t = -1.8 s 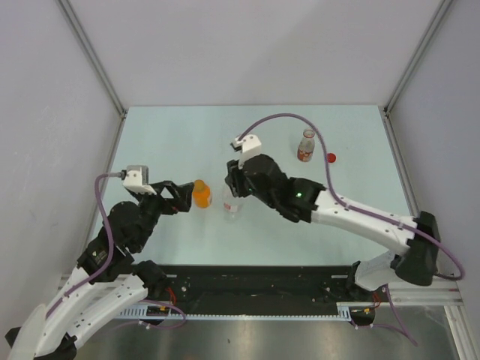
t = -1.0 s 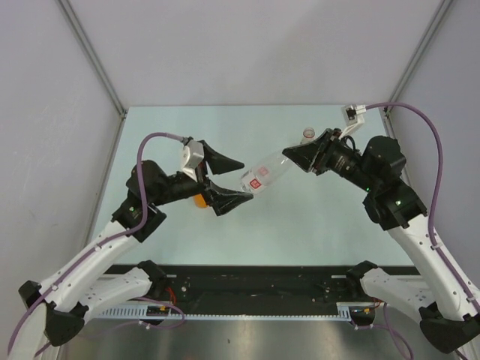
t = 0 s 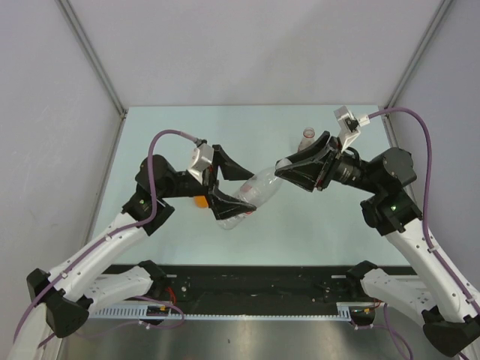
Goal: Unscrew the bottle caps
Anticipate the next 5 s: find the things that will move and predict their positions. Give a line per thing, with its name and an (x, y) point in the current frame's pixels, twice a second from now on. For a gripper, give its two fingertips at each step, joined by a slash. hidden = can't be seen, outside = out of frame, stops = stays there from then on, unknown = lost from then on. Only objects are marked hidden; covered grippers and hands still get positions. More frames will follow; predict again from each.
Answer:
clear plastic bottle with red and white label: (251, 194) (251, 192) (250, 192) (249, 194) (248, 194) (247, 194) (248, 188) (242, 173) (238, 170) stops
white bottle cap: (283, 165) (283, 168) (282, 167) (279, 167) (278, 168) (276, 168) (275, 161) (265, 143) (259, 138) stops
robot's left gripper: (256, 177)/(256, 206) (259, 177)/(257, 205) (259, 179)/(258, 207) (260, 183)/(258, 209) (259, 184)/(257, 210) (259, 192)/(258, 207) (257, 184)/(258, 199) (247, 167)/(256, 181) (239, 162)/(251, 174) stops
robot's right gripper: (276, 170)/(276, 163) (275, 172)/(277, 164) (273, 173)/(274, 164) (270, 174)/(271, 165) (268, 175)/(269, 166) (266, 175)/(268, 166) (272, 178)/(278, 156) (267, 150)/(283, 144) (256, 151)/(275, 146) (253, 139)/(271, 139) (254, 138)/(265, 138)

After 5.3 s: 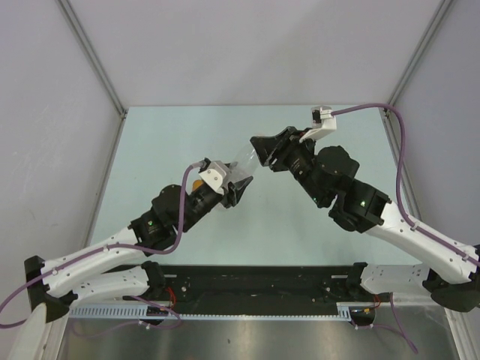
clear plastic bottle with red and white label: (239, 170) (239, 170) (239, 170) (239, 173) (244, 185) (249, 217) (248, 227) (250, 228) (248, 202) (246, 174) (241, 165)
white bottle cap: (259, 139) (259, 139) (259, 139) (259, 142) (268, 151) (271, 189) (275, 205) (277, 207) (268, 173) (258, 137) (253, 129)
robot's left gripper: (239, 164)/(252, 176) (238, 165)/(252, 177) (238, 165)/(251, 176) (239, 169)/(251, 182) (256, 179)/(259, 196) (265, 218)/(255, 234) (263, 232)/(248, 245) (263, 233)/(249, 245) (269, 215)/(259, 231) (258, 171)/(261, 187) (238, 156)/(251, 167)
robot's right gripper: (253, 138)/(263, 138) (250, 137)/(265, 138) (254, 137)/(262, 137) (252, 140)/(260, 138) (261, 152)/(264, 144) (265, 193)/(261, 181) (271, 213)/(265, 199) (273, 215)/(266, 201) (273, 225)/(259, 192) (269, 192)/(273, 163) (272, 143)/(288, 133)

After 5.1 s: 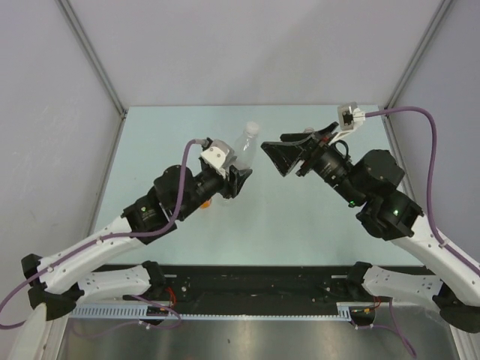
clear plastic bottle with red and white label: (240, 164) (238, 164) (241, 167) (244, 169) (245, 184) (245, 199) (244, 215) (243, 229) (245, 223) (245, 212) (245, 200)
white bottle cap: (252, 128) (250, 130) hidden hidden hidden (269, 175) (274, 191) (283, 213) (288, 215) (295, 212) (302, 210)
robot's left gripper: (238, 158)/(251, 169) (234, 160)/(248, 169) (238, 163)/(252, 173) (242, 167)/(256, 178) (241, 168)/(255, 179) (252, 185)/(258, 202) (258, 216)/(252, 234) (255, 228)/(242, 243) (257, 225)/(246, 240) (257, 210)/(249, 226) (255, 196)/(250, 212)
robot's right gripper: (264, 142)/(281, 134) (258, 136)/(278, 134) (252, 137)/(270, 135) (256, 136)/(264, 135) (255, 138)/(263, 136) (260, 158)/(264, 150) (268, 195)/(266, 182) (281, 220)/(275, 205) (286, 219)/(281, 205) (286, 204)/(282, 190) (299, 214)/(295, 200)

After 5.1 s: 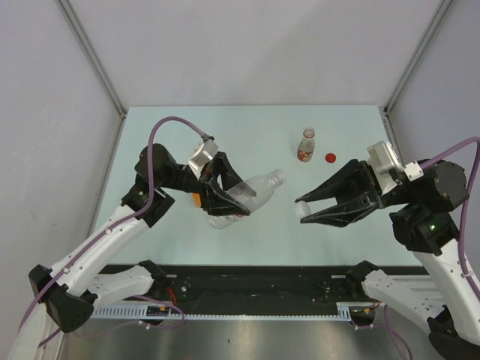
clear plastic bottle with red and white label: (245, 199) (228, 165) (208, 154) (201, 153) (202, 155) (203, 157) (203, 158) (203, 158) (204, 158) (208, 159) (214, 160)
white bottle cap: (302, 209) (306, 134) hidden hidden hidden hidden hidden hidden hidden hidden (305, 177)
robot's left gripper: (255, 195)/(250, 210) (234, 160)/(241, 171) (206, 146)/(219, 152) (200, 147)/(213, 152) (201, 151)/(214, 156) (200, 153)/(214, 158) (201, 153)/(214, 158) (201, 153)/(214, 158) (201, 153)/(214, 158) (201, 153)/(214, 158) (215, 155)/(227, 161)
robot's right gripper: (299, 213)/(295, 198) (299, 134)/(307, 129) (294, 149)/(302, 149) (292, 167)/(300, 168) (299, 179)/(306, 181) (302, 182)/(309, 184) (304, 178)/(311, 180) (304, 175)/(311, 177) (302, 175)/(312, 178) (297, 178)/(312, 182) (291, 148)/(313, 150)

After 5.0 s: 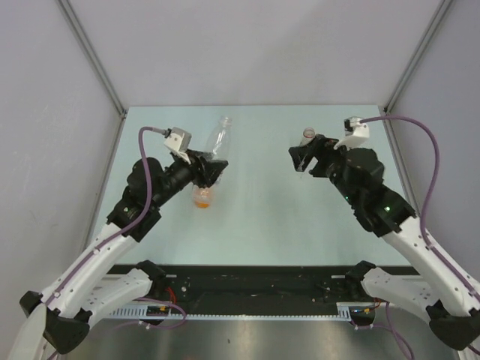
clear plastic bottle with red and white label: (213, 159) (240, 190) (241, 195) (246, 190) (279, 166) (334, 165) (337, 166) (337, 167) (337, 165) stops
robot's left gripper: (215, 155)/(227, 161) (249, 185)/(252, 198) (252, 190)/(254, 204) (251, 188)/(254, 203) (218, 160)/(240, 173) (173, 157)/(201, 158) (172, 164)/(199, 165) stops
robot's right gripper: (291, 148)/(313, 150) (265, 159)/(279, 151) (262, 166)/(272, 157) (262, 168)/(266, 164) (293, 139)/(302, 138) (342, 146)/(352, 149) (344, 148)/(353, 151) (346, 145)/(355, 148) (346, 143)/(354, 146) (346, 143)/(355, 146) (340, 144)/(354, 150)

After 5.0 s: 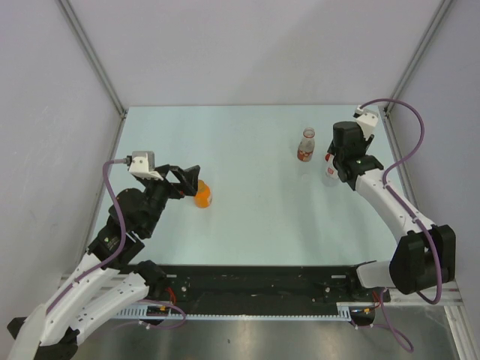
orange bottle: (202, 194) (202, 194) (202, 194) (202, 194) (202, 194) (202, 194) (205, 194) (239, 155) (247, 167) (243, 179) (234, 185)
robot's left gripper: (171, 165)/(198, 165) (171, 165)/(199, 166) (170, 165)/(198, 166) (145, 175)/(172, 165) (147, 196)/(169, 180) (144, 202)/(167, 186) (144, 202)/(167, 186) (180, 179)/(200, 173) (222, 170)/(228, 193) (239, 173)/(243, 197) (240, 172)/(243, 197)
robot's right gripper: (340, 144)/(354, 150) (338, 142)/(355, 149) (328, 141)/(349, 149) (236, 181)/(255, 174) (195, 188)/(212, 178) (188, 189)/(204, 179) (194, 184)/(204, 180) (230, 146)/(242, 144) (255, 145)/(263, 145) (247, 159)/(252, 156) (235, 164)/(239, 161)

